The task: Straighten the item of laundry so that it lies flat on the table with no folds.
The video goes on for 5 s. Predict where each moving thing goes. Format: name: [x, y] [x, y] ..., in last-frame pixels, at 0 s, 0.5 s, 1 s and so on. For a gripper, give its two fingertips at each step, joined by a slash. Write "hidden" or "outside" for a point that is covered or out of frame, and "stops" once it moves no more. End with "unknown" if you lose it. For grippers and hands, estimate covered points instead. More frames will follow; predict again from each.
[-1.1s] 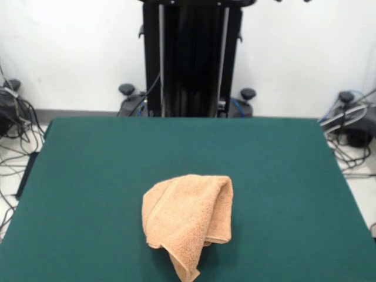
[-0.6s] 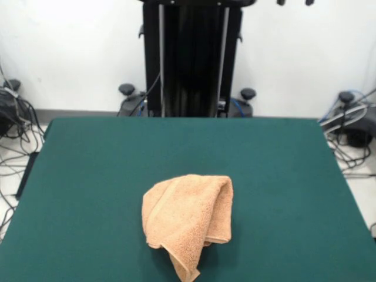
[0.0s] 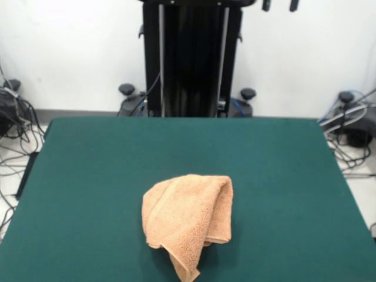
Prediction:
gripper: [288, 6]/[268, 7] outside outside [283, 1]/[264, 2] [284, 19]/[263, 19] [282, 36]/[260, 37] [265, 64]/[242, 64] [253, 97]/[231, 97] [249, 116]/[227, 117] [243, 133]/[221, 133] [225, 145]/[201, 145]

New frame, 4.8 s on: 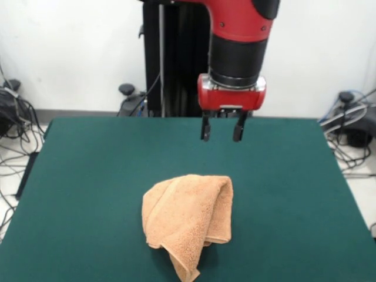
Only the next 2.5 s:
gripper: [234, 140]/[211, 140] [222, 147]/[198, 147] [225, 147]/[202, 147] [227, 140]/[203, 140] [224, 152]/[197, 151] [221, 174]/[195, 173]

